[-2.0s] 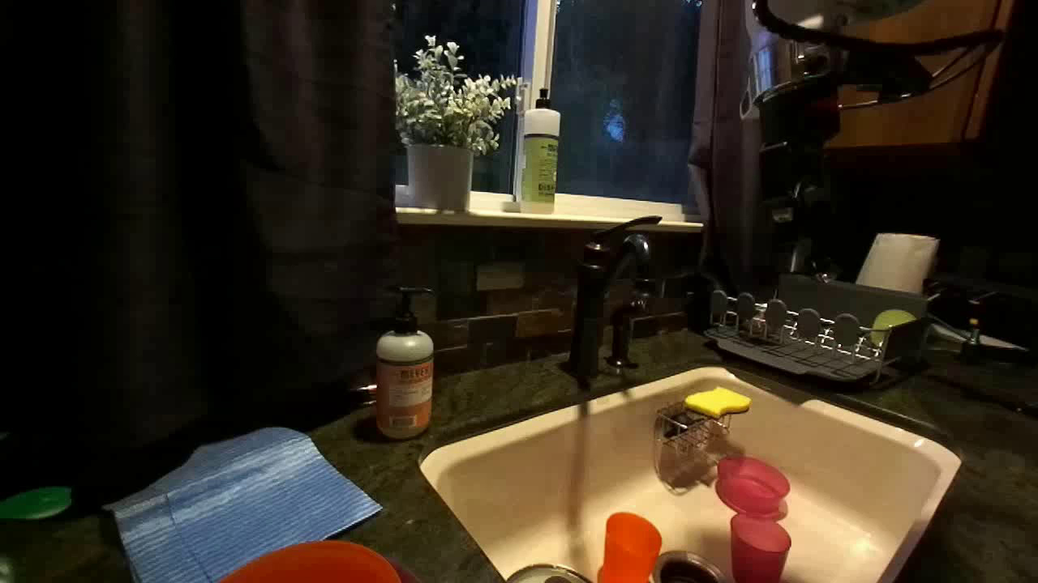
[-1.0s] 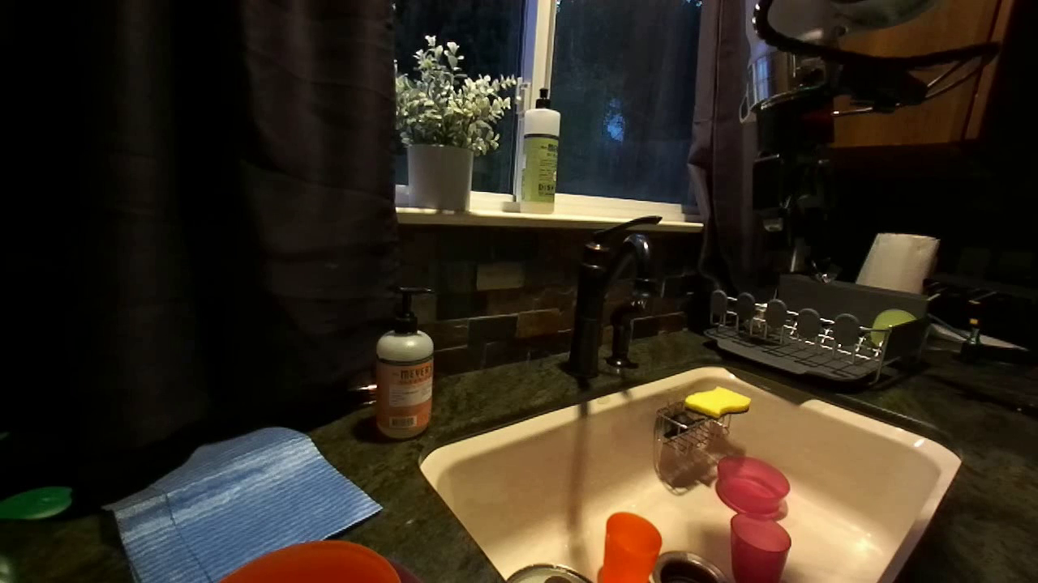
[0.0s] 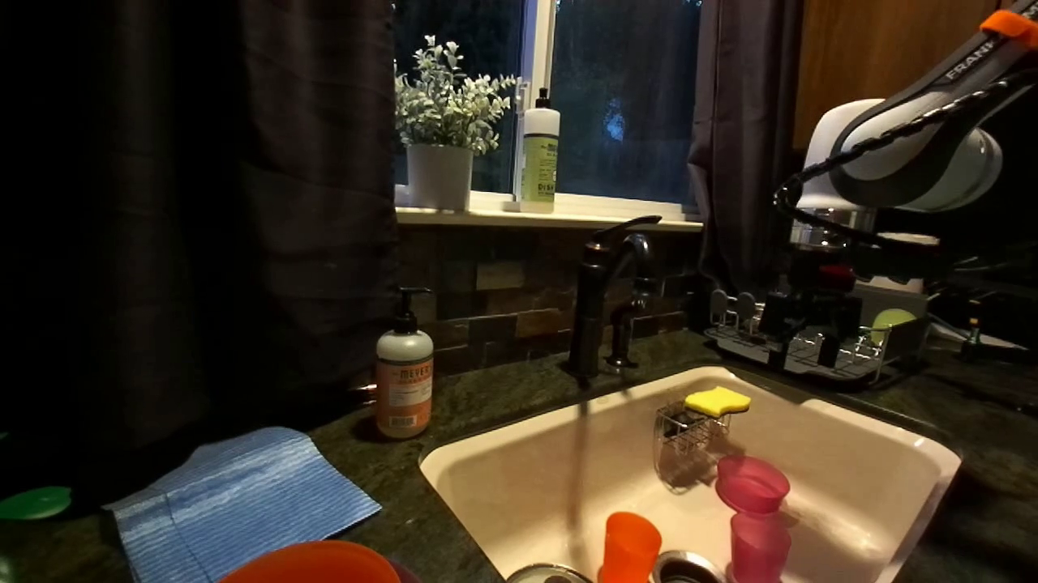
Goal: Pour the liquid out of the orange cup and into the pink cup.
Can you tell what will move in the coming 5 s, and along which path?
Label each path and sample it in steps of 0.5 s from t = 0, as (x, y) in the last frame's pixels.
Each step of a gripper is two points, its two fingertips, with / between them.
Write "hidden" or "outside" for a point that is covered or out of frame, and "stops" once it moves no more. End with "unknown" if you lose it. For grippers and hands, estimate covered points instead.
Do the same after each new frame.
gripper: (825, 365)/(780, 368) (818, 374)/(770, 375) (830, 419)/(777, 415) (819, 473)/(785, 481) (792, 482)/(774, 497) (780, 480)/(761, 493) (734, 484)/(722, 501) (701, 493)/(690, 511) (677, 502)/(664, 519) (662, 509)/(647, 525) (650, 524)/(640, 534)

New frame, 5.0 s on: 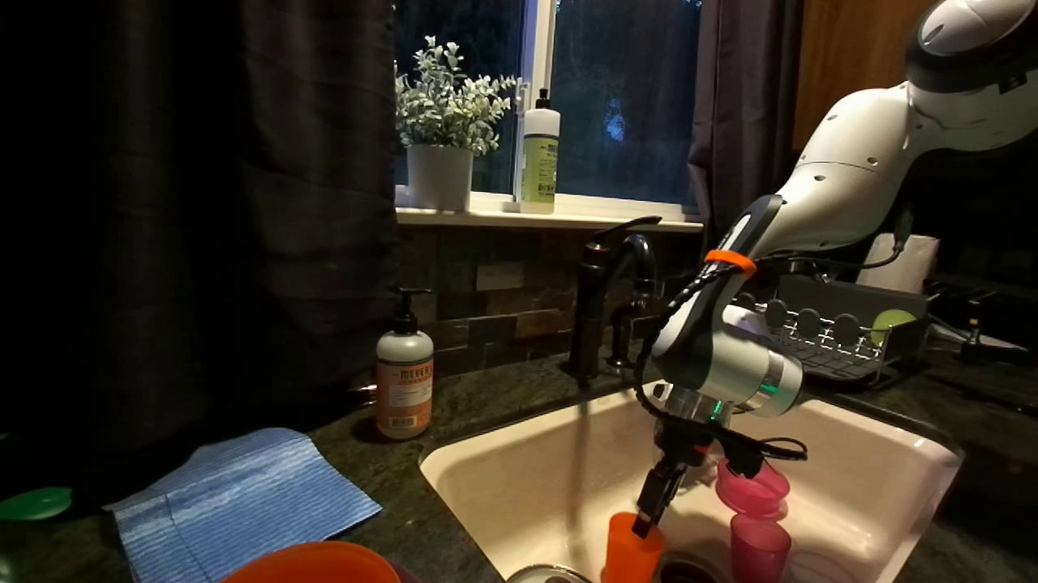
orange cup: (633, 551) (623, 545) (627, 531) (661, 499) (711, 468) (730, 459) (740, 473) (767, 461) (782, 445) (793, 444) (805, 442)
gripper: (650, 524)/(640, 534) (631, 533)/(630, 534) (627, 519)/(626, 520) (662, 491)/(661, 493) (714, 445)/(714, 447) (727, 439)/(728, 441) (734, 452)/(735, 454) (753, 438)/(754, 441) (765, 426)/(766, 429) (767, 424)/(769, 426) (783, 425)/(785, 427)

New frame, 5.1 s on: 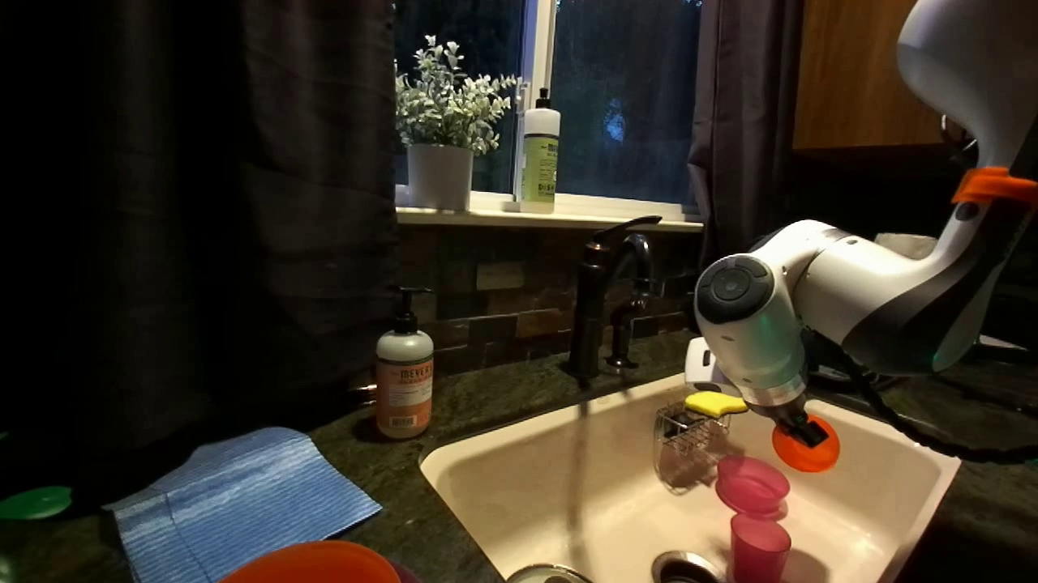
orange cup: (806, 442) (805, 440) (804, 437) (797, 439) (793, 443) (795, 442) (796, 439) (796, 434) (796, 430) (798, 424) (800, 416)
gripper: (784, 425)/(786, 427) (781, 423)/(783, 426) (783, 418)/(785, 420) (772, 419)/(775, 421) (765, 428)/(768, 430) (770, 423)/(773, 425) (769, 421)/(772, 424) (768, 415)/(771, 417) (770, 411)/(773, 413) (771, 405)/(774, 407) (771, 399)/(774, 400)

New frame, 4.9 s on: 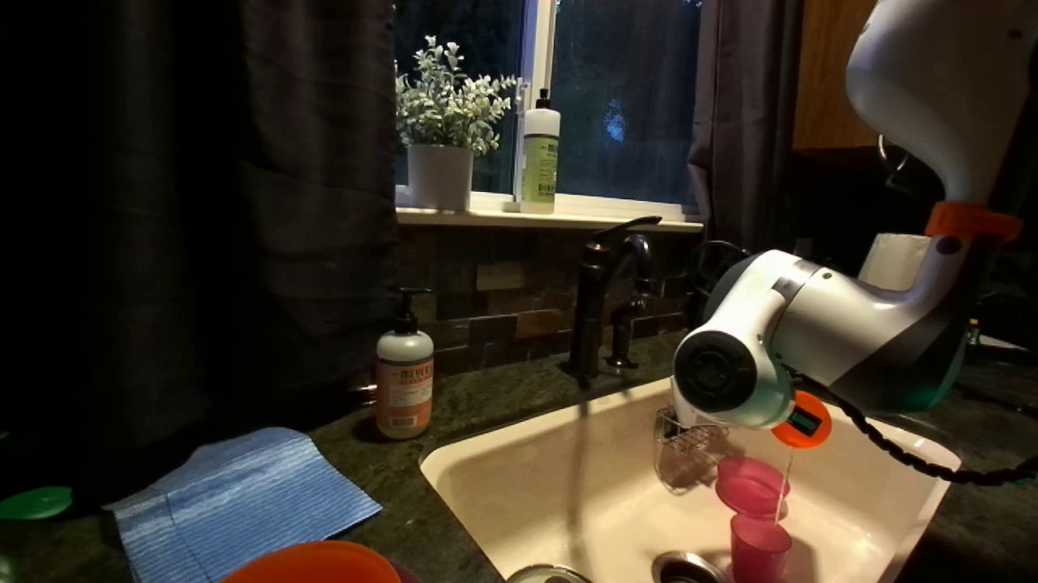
orange cup: (800, 418) (801, 410) (801, 406) (800, 406) (800, 405) (797, 405) (789, 411) (780, 423) (771, 429) (763, 435) (740, 440)
gripper: (771, 401)/(774, 403) (771, 392)/(774, 394) (770, 389)/(773, 390) (767, 387)/(770, 389) (766, 387)/(769, 389) (765, 388)/(768, 390) (758, 395)/(761, 396) (752, 407)/(755, 409) (755, 406)/(757, 408) (743, 416)/(745, 418) (720, 420)/(722, 422)

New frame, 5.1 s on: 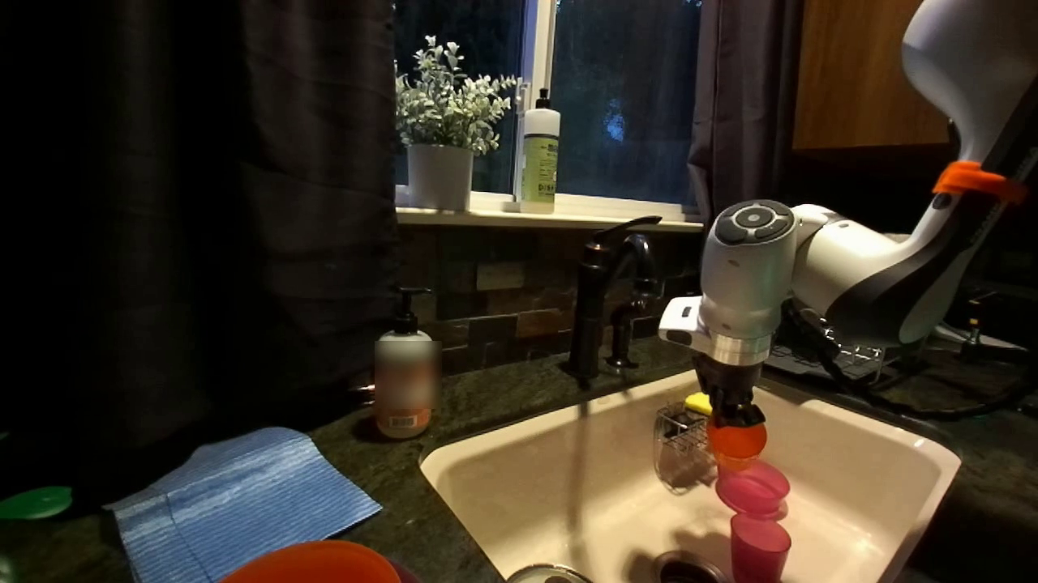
orange cup: (736, 441) (730, 453) (723, 463) (714, 471) (706, 481) (702, 489) (700, 499) (700, 519) (703, 528) (698, 525) (691, 521)
gripper: (718, 420)/(720, 422) (711, 431)/(712, 434) (707, 443)/(708, 445) (702, 454)/(703, 457) (692, 457)/(693, 459) (693, 471)/(694, 473) (690, 480)/(691, 482) (690, 498)/(691, 500) (695, 506)/(696, 508) (692, 503)/(692, 505) (686, 496)/(687, 508)

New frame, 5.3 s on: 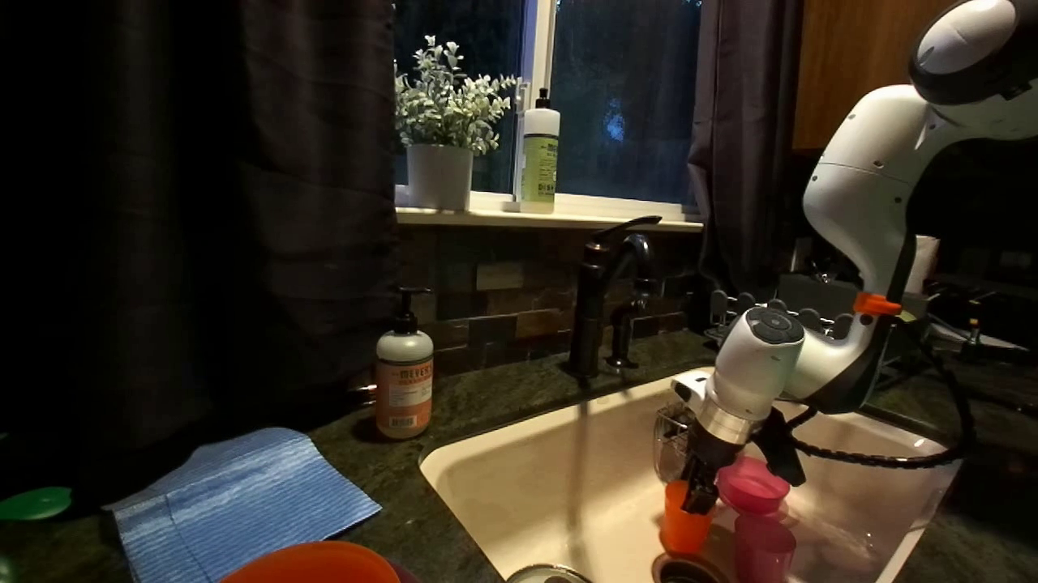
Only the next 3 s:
gripper: (685, 484)/(686, 512) (668, 454)/(669, 496) (673, 454)/(672, 496) (688, 453)/(683, 494) (712, 449)/(706, 492) (716, 425)/(712, 469) (727, 416)/(716, 455)

